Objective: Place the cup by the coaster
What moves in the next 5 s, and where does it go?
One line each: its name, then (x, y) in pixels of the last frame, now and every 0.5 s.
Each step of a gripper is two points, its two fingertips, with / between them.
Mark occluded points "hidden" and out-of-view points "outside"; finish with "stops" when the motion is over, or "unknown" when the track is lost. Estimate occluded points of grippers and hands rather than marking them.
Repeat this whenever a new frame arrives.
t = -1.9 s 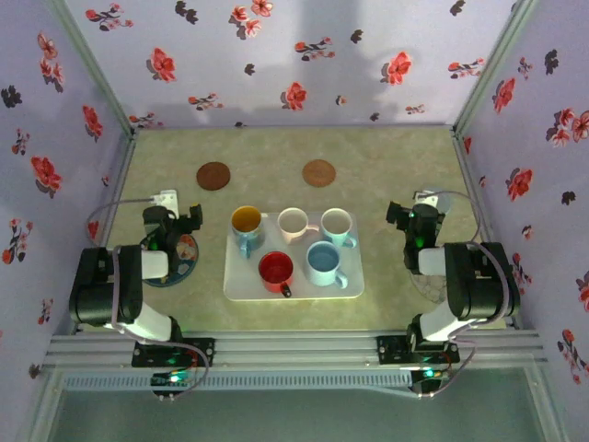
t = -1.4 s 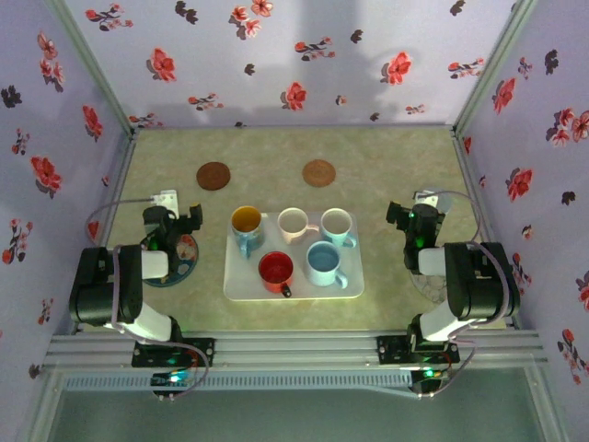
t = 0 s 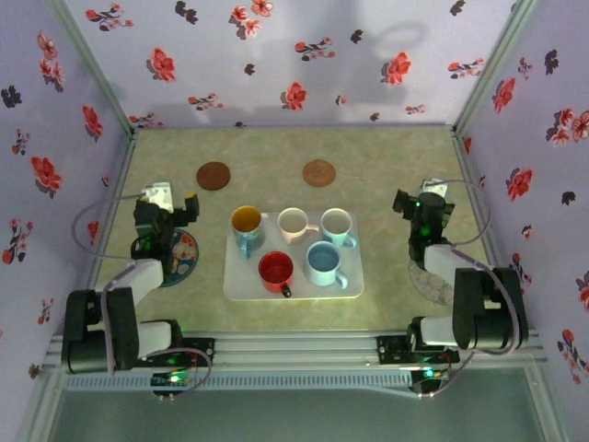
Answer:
dark brown wooden coaster: (214, 176) (214, 176) (214, 176) (214, 176) (214, 176) (214, 176) (214, 176) (221, 177) (231, 179) (243, 182) (251, 184)
robot's left gripper: (155, 195)/(189, 193) (141, 171)/(178, 166) (143, 174)/(178, 165) (162, 181)/(188, 172) (186, 177)/(197, 173) (201, 170)/(202, 170) (216, 169)/(217, 169) (221, 173)/(222, 173) (241, 178)/(241, 178) (260, 184)/(261, 184) (265, 185)/(265, 185)
robot's right gripper: (407, 192)/(439, 201) (406, 177)/(440, 185) (387, 175)/(419, 180) (366, 180)/(396, 183) (356, 175)/(385, 177) (350, 170)/(379, 172) (346, 174)/(373, 176) stops

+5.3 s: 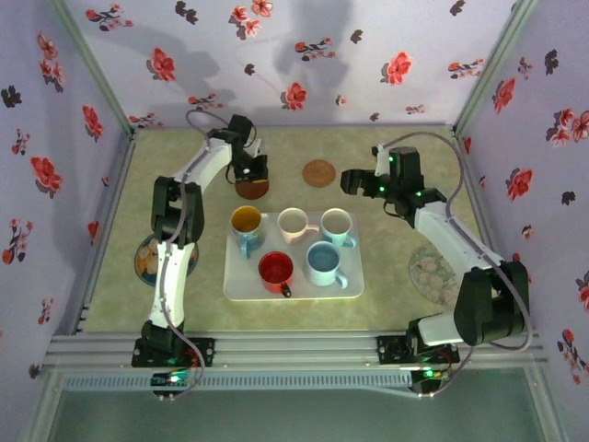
light brown wooden coaster: (318, 173) (318, 173) (318, 173) (318, 173) (318, 173) (310, 179) (306, 184) stops
robot's left gripper: (265, 180)/(265, 180) (253, 156)/(254, 156) (240, 163)/(240, 163) (232, 173)/(232, 173) (231, 175)/(231, 175) (232, 176)/(232, 175) (234, 177)/(234, 177) (237, 180)/(237, 180) (244, 177)/(244, 177) (248, 183)/(248, 183) (256, 184)/(256, 184)
robot's right gripper: (345, 178)/(374, 178) (342, 168)/(366, 169) (335, 164)/(346, 164) (328, 166)/(328, 166) (319, 171)/(319, 171) (309, 178)/(310, 178) (306, 182)/(306, 182) (306, 183)/(306, 183) (312, 161)/(313, 161) (329, 176)/(329, 176) (334, 174)/(334, 174)

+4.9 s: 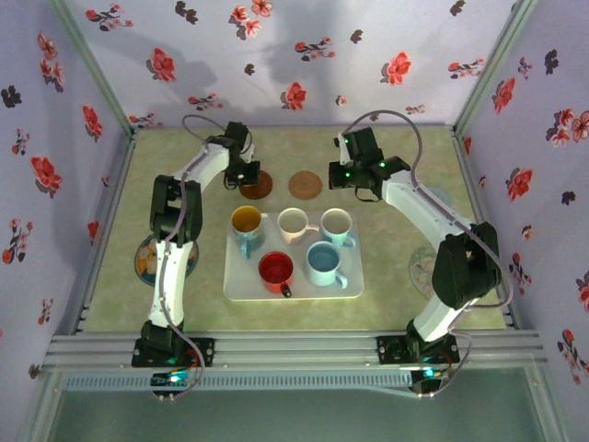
large blue cartoon coaster: (167, 257) (167, 257) (167, 257) (167, 257) (167, 257) (167, 257) (166, 257) (166, 257) (163, 258) (172, 242) (182, 216)
robot's left gripper: (254, 184)/(255, 184) (257, 185)/(257, 185) (255, 175)/(257, 175) (223, 142)/(235, 141) (171, 204)/(207, 195) (167, 257)/(201, 245) (173, 261)/(201, 247) (175, 257)/(196, 247) (178, 255)/(183, 253) (185, 236)/(186, 235) (192, 210)/(193, 209)
robot's right gripper: (333, 175)/(334, 175) (334, 175)/(335, 175) (338, 174)/(338, 174) (334, 176)/(345, 174) (323, 208)/(353, 200) (304, 237)/(329, 224) (285, 246)/(309, 232) (278, 238)/(302, 225) (276, 236)/(301, 223) (275, 235)/(300, 222) (276, 226)/(303, 213)

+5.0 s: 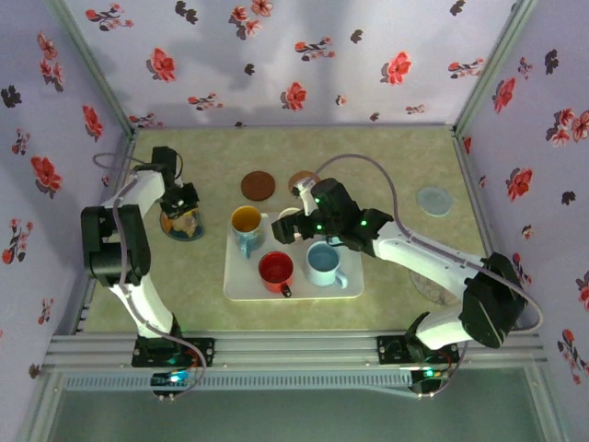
large blue cartoon coaster: (182, 216) (194, 195) (201, 188) (204, 186) stops
robot's left gripper: (192, 209)/(193, 209) (204, 189)/(205, 188) (212, 182)/(213, 182) (216, 184)/(222, 180) (214, 179)/(230, 168) (210, 165)/(233, 151) (208, 142)/(236, 136) (212, 159)/(240, 164) (213, 180)/(241, 190) (218, 189)/(246, 199) (223, 189)/(250, 199)
robot's right gripper: (276, 226)/(303, 213) (277, 218)/(305, 206) (281, 211)/(308, 201) (278, 204)/(307, 195) (282, 206)/(312, 197) (294, 193)/(326, 185) (344, 178)/(378, 177) (385, 185)/(415, 189) (416, 185)/(429, 190) (435, 182)/(435, 182) (434, 193)/(434, 193)

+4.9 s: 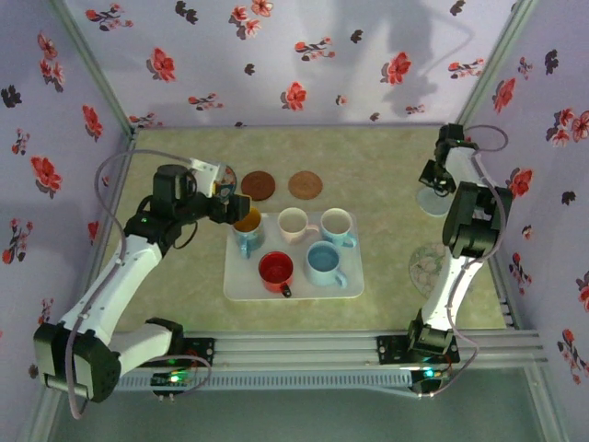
small grey-blue coaster: (434, 201) (433, 201) (409, 196) (384, 191) (364, 189) (356, 189) stops
robot's left gripper: (222, 188)/(249, 198) (226, 191)/(253, 200) (225, 190)/(252, 198) (225, 191)/(252, 199) (225, 192)/(252, 199) (225, 192)/(253, 199) (225, 192)/(253, 200) (227, 182)/(254, 190) (234, 179)/(262, 191) (240, 186)/(267, 203) (243, 196)/(269, 212)
robot's right gripper: (434, 187)/(435, 188) (434, 197)/(434, 197) (417, 193)/(417, 193) (382, 190)/(382, 190) (361, 187)/(361, 188) (353, 186)/(353, 186) (352, 186)/(354, 186) (352, 166)/(364, 168) (362, 170)/(393, 176) (386, 203)/(419, 213) (412, 244)/(442, 261)

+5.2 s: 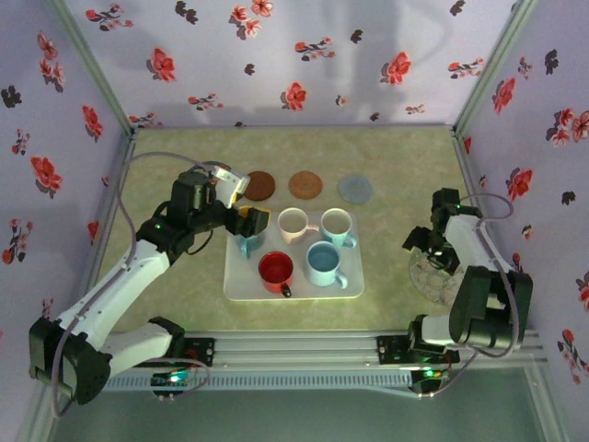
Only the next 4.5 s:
large pale green floral coaster: (442, 274) (442, 274) (442, 274) (441, 271) (435, 251) (428, 227) (421, 203) (416, 195) (412, 192) (408, 190)
robot's right gripper: (413, 251)/(441, 268) (408, 251)/(434, 269) (412, 257)/(430, 268) (421, 259)/(425, 261) (421, 229)/(421, 229) (415, 203)/(416, 203) (407, 188)/(407, 188) (401, 182)/(401, 183) (396, 181)/(397, 182) (386, 179)/(394, 183)

